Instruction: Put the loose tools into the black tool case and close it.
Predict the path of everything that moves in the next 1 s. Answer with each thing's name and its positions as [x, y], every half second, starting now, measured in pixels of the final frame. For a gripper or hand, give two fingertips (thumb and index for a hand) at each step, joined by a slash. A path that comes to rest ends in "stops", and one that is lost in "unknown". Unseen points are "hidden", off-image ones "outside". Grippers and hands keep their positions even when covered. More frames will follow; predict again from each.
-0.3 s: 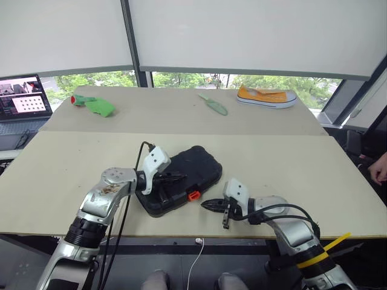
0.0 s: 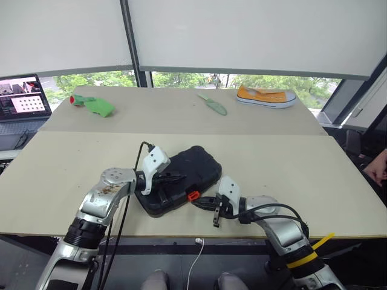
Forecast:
orange tool case latch: [193, 196] [191, 195] [186, 196]
left gripper: [186, 175]/[185, 177] [184, 175]/[183, 177] [175, 178]/[174, 180]
right gripper: [191, 202]/[192, 201] [189, 201]/[190, 199] [200, 194]/[201, 192]
human hand: [382, 186]/[383, 179] [382, 183]/[380, 177] [380, 180]/[383, 171]

